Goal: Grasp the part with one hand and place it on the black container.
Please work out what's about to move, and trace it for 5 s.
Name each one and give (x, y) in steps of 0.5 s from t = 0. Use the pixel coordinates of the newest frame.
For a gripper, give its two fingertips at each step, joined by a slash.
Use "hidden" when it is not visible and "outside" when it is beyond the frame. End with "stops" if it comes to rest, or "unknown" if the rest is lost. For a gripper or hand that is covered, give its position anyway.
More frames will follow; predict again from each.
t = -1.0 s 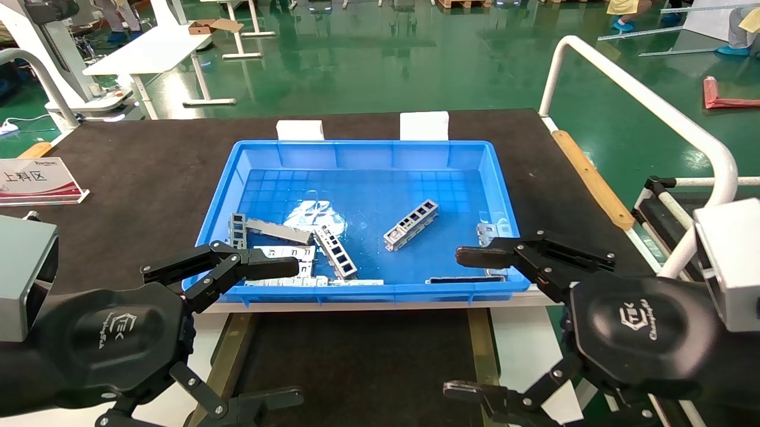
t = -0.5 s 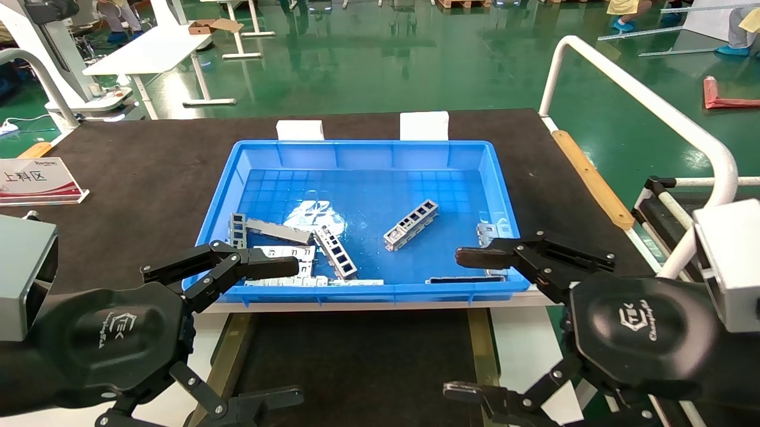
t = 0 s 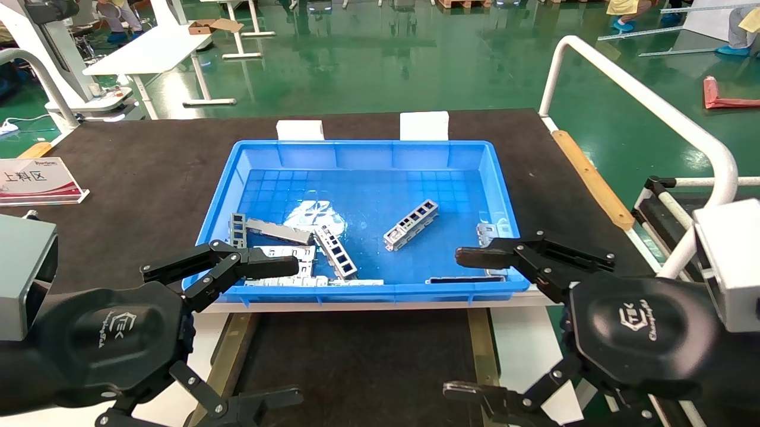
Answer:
robot's left gripper: (283, 387)/(282, 281) (283, 387)/(282, 280) (302, 374)/(297, 274) (358, 316)/(342, 240) (403, 255)/(378, 202) (433, 227)/(404, 187) (426, 238)/(399, 203) (420, 245)/(392, 213) (416, 246)/(390, 219) (412, 241)/(395, 225) (412, 231)/(405, 224)
robot's right gripper: (456, 392)/(456, 256) (456, 392)/(456, 256) (456, 392)/(456, 256) (456, 392)/(456, 256) (456, 392)/(456, 256) (456, 392)/(456, 256) (456, 392)/(456, 256) (456, 392)/(456, 256) (448, 380)/(449, 263) (435, 351)/(437, 283) (430, 325)/(431, 305)

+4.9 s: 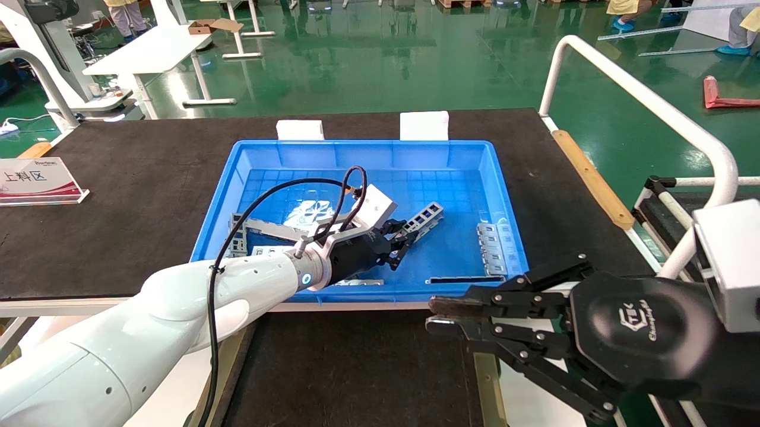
grey slotted metal part: (417, 227) (435, 184) (449, 196) (437, 258) (411, 329) (391, 366) (379, 343) (375, 332) (372, 334) (375, 340) (375, 340)
robot's left gripper: (411, 235)/(403, 227) (423, 198)/(416, 191) (435, 206)/(429, 197) (422, 300)/(416, 289) (394, 378)/(388, 368) (383, 378)/(376, 372) (376, 354)/(368, 352) (373, 341)/(365, 341) (370, 347)/(362, 348) (371, 351)/(361, 352) (380, 346)/(358, 344)

